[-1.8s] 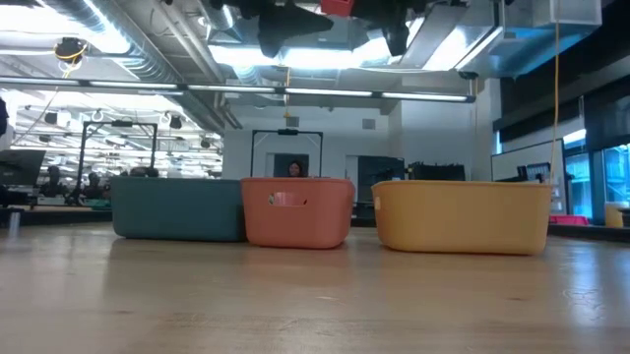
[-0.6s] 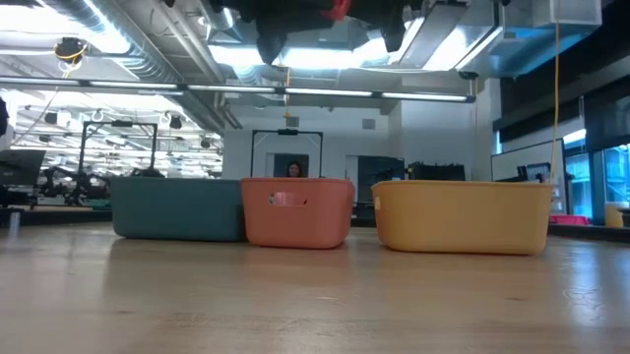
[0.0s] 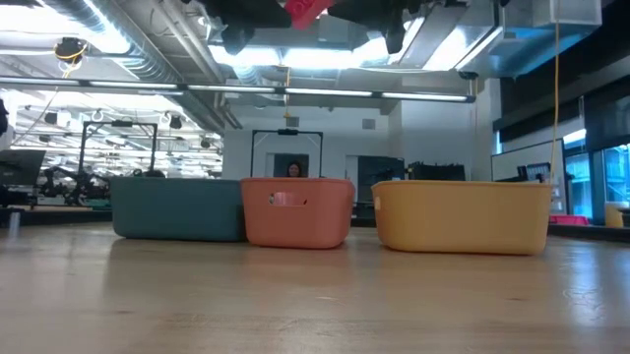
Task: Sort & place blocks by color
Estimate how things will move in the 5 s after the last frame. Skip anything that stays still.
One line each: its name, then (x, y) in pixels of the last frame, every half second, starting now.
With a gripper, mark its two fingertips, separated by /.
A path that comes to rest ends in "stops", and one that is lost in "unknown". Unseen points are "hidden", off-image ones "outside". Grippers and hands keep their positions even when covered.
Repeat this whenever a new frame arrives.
red block: (309, 6) hidden hidden hidden hidden hidden hidden hidden (335, 162) (348, 121) (339, 63)
salmon pink bin: (298, 212) (298, 212) (298, 212) (298, 212) (303, 212) (309, 212) (319, 212) stops
robot's left gripper: (291, 22)/(291, 22) (292, 20)/(292, 20) (280, 30)/(280, 30) outside outside outside outside outside outside outside outside
robot's right gripper: outside/(328, 13) outside/(325, 13) (327, 7)/(327, 7) (297, 69)/(306, 87) (296, 181)/(332, 200) (310, 192)/(347, 199) (311, 221)/(348, 222) (321, 231)/(351, 230) (331, 210)/(342, 210) (352, 129)/(359, 133) (321, 47)/(328, 63)

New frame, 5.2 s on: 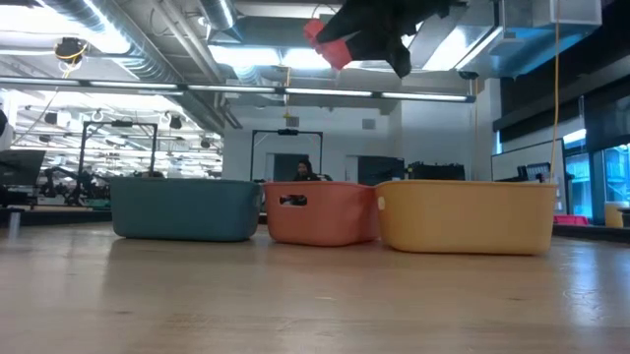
red block: (328, 43) (328, 42) (322, 28) (317, 12) (316, 2) (318, 0) (319, 0) (276, 4) (226, 18) (209, 38) hidden
robot's left gripper: outside outside outside outside outside outside outside outside (224, 18)/(224, 2) (215, 35)/(212, 18) (200, 107)/(200, 97)
robot's right gripper: (319, 43)/(326, 59) (319, 43)/(326, 59) (319, 42)/(326, 58) outside/(308, 17) outside/(303, 2) outside outside outside/(321, 18) (392, 18)/(398, 53) outside/(412, 44) outside/(411, 44)

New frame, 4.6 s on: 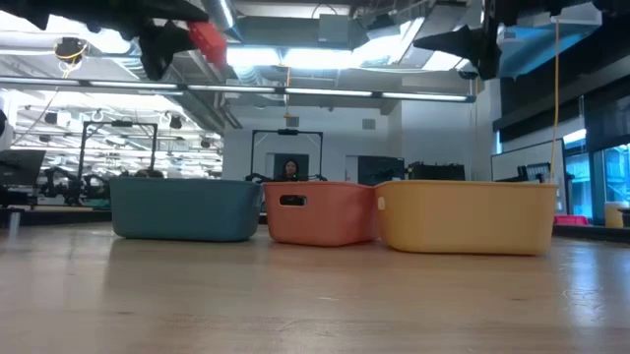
robot's left gripper: (214, 38)/(212, 21) (203, 123)/(203, 113) (188, 188)/(187, 184) (188, 189)/(187, 184) (191, 172)/(190, 164) outside outside outside (210, 7)/outside (152, 137)/(156, 132) (157, 184)/(150, 182)
robot's right gripper: outside/(411, 44) outside/(412, 46) outside/(412, 48) outside/(412, 48) outside/(412, 48) outside/(409, 34) outside/(408, 20) stops

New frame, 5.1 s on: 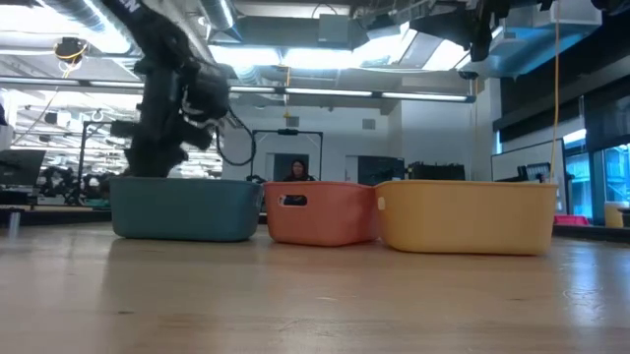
robot's left gripper: (156, 193)/(147, 192) (151, 215)/(140, 217) (147, 225)/(139, 227) (235, 135)/(237, 132) outside outside outside outside outside outside (292, 4)/outside
robot's right gripper: outside/(408, 25) outside/(409, 28) outside/(410, 29) outside/(410, 28) outside/(406, 14) outside outside/(306, 4) outside/(299, 7) outside/(300, 11) outside/(300, 2) (341, 7)/(343, 22)

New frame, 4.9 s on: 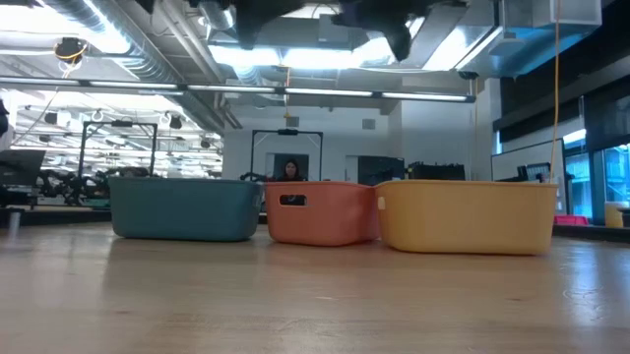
yellow bin: (466, 216) (469, 217) (473, 217) (477, 217) stops
robot's left gripper: (306, 2)/outside outside outside outside outside outside outside (185, 14)/outside outside outside outside
robot's right gripper: (329, 2)/(331, 18) (347, 16)/(347, 31) (346, 162)/(342, 164) (344, 227)/(339, 226) (359, 176)/(348, 180) outside/(371, 55) outside/(375, 3) outside/(375, 1) outside/(375, 21) stops

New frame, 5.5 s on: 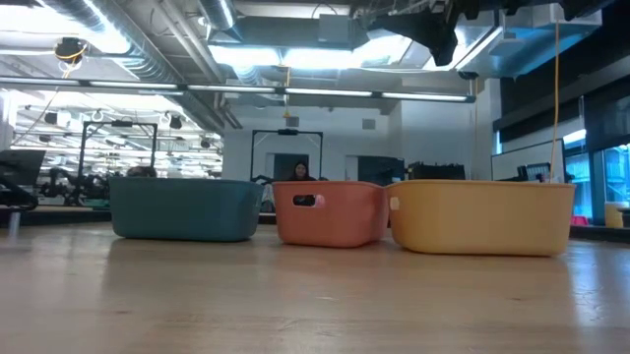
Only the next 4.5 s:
robot's left gripper: outside outside outside outside outside outside (285, 15)/outside (285, 25)/(284, 5) (256, 96)/(260, 83) (234, 192)/(235, 188)

